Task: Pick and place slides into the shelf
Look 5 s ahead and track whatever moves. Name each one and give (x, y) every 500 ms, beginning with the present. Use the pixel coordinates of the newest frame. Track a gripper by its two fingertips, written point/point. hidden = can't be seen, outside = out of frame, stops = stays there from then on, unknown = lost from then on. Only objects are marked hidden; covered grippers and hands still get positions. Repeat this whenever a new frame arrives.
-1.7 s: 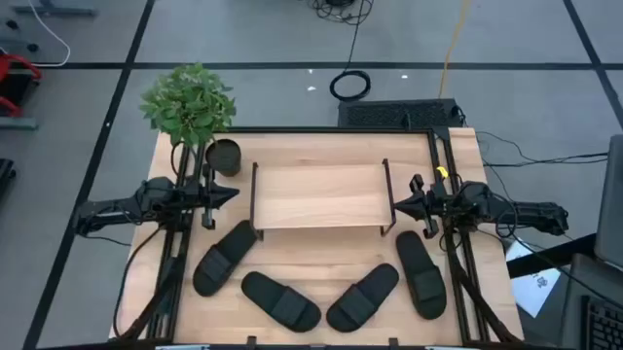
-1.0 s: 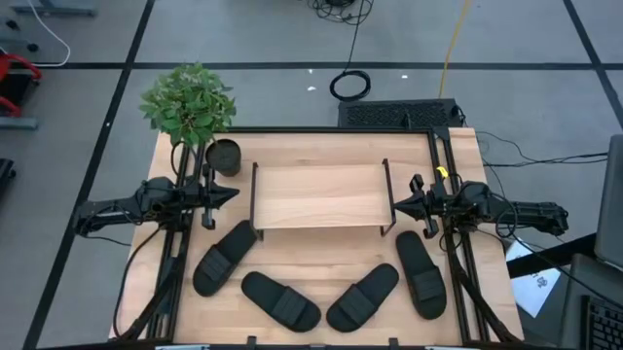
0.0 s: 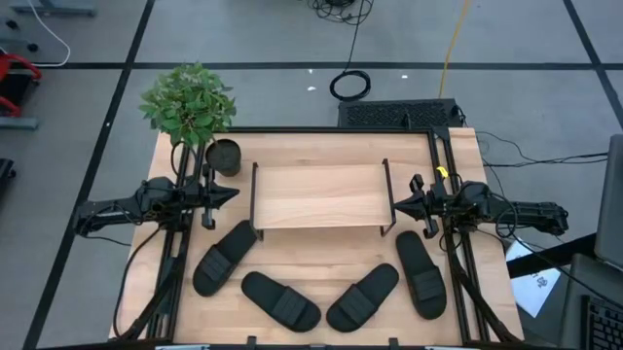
robot's left gripper: (239, 191)/(239, 192) (239, 191)/(239, 192) (239, 191)/(239, 192) (239, 191)/(239, 192) (239, 192)/(239, 192) (238, 191)/(238, 191) (235, 187)/(235, 187) (239, 188)/(239, 188) (242, 188)/(242, 188) (243, 206)/(243, 207) (242, 209)/(242, 209)
robot's right gripper: (394, 206)/(394, 206) (394, 206)/(394, 206) (394, 206)/(394, 206) (394, 206)/(394, 206) (394, 206)/(394, 206) (394, 205)/(394, 205) (396, 204)/(396, 204) (400, 201)/(400, 201) (402, 202)/(402, 201) (408, 219)/(405, 209) (404, 246)/(398, 230)

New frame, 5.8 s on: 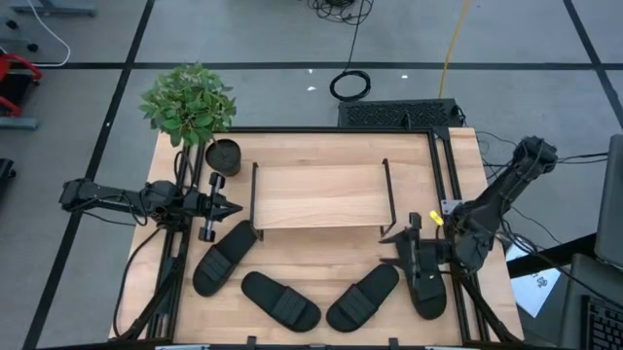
robot's right gripper: (380, 259)/(380, 243) (388, 302)/(385, 279) (387, 300)/(385, 277) (383, 301)/(380, 280) (378, 306)/(379, 288) (371, 308)/(372, 293) (368, 308)/(368, 291) (379, 314)/(374, 294) (417, 294)/(415, 279) (427, 282)/(427, 267) (425, 279)/(424, 265)

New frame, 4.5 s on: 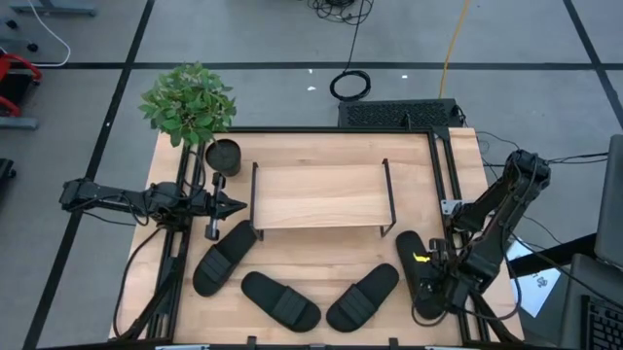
robot's right gripper: (427, 282)/(427, 267) (425, 279)/(424, 265) (424, 286)/(422, 272) (428, 277)/(426, 264) (426, 280)/(423, 268) (427, 292)/(423, 281) (426, 292)/(426, 291) (422, 292)/(421, 292) (420, 298)/(420, 298) stops

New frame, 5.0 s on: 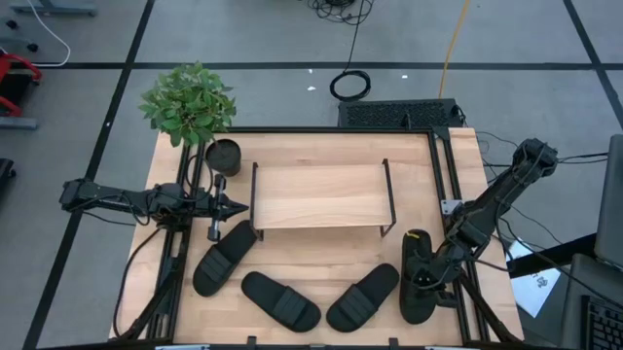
black slide sandal: (419, 277) (413, 277) (410, 275) (406, 260) (390, 227) (375, 195) (366, 183) (359, 188) stops
robot's right gripper: (419, 299)/(419, 299) (414, 301)/(414, 300) (414, 300)/(413, 300) (409, 285)/(409, 285) (391, 239)/(391, 239) (371, 215)/(371, 215) (364, 204)/(364, 204) (359, 205)/(359, 204) (357, 201)/(357, 201) (354, 202)/(354, 202) (355, 202)/(353, 195)

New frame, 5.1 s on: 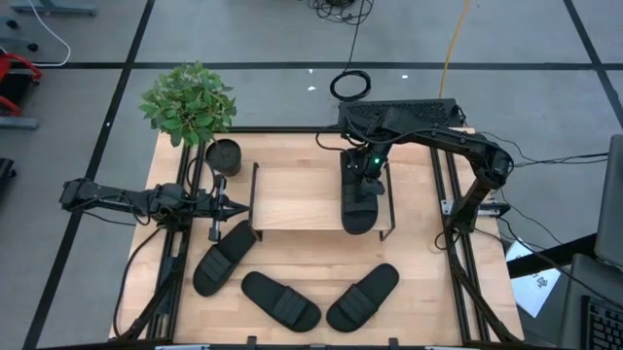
robot's left gripper: (249, 209)/(249, 209) (249, 209)/(249, 209) (249, 209)/(249, 210) (249, 209)/(249, 210) (249, 209)/(249, 210) (249, 209)/(249, 210) (248, 210)/(248, 210) (232, 223)/(231, 224) (225, 220)/(225, 220) (225, 227)/(225, 228) (217, 233)/(217, 234)
robot's right gripper: (356, 201)/(354, 194) (370, 196)/(364, 185) (398, 205)/(397, 204) (392, 220)/(392, 220) (388, 228)/(388, 228) (402, 227)/(402, 227) (408, 252)/(408, 252) (409, 255)/(409, 255) (408, 255)/(408, 255) (402, 247)/(402, 247) (404, 244)/(404, 244)

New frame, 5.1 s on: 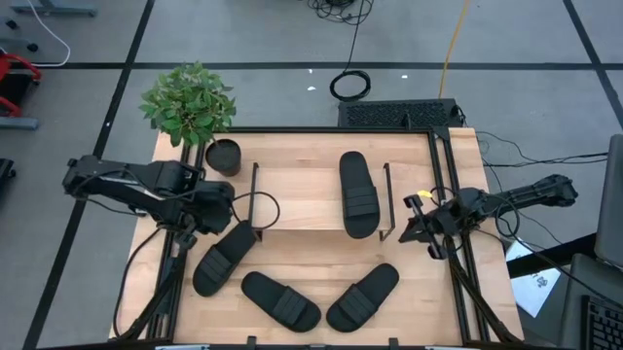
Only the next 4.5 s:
black slide sandal: (224, 259) (224, 259) (224, 259) (224, 259) (224, 259) (222, 260) (218, 263) (220, 278) (237, 269) (259, 240)
robot's left gripper: (220, 233)/(219, 234) (223, 239)/(214, 250) (229, 241)/(217, 256) (226, 253)/(216, 267) (229, 253)/(218, 268) (226, 263)/(215, 277) (219, 270)/(215, 276) (209, 296)/(209, 296) (221, 307)/(221, 307) (250, 263)/(250, 263)

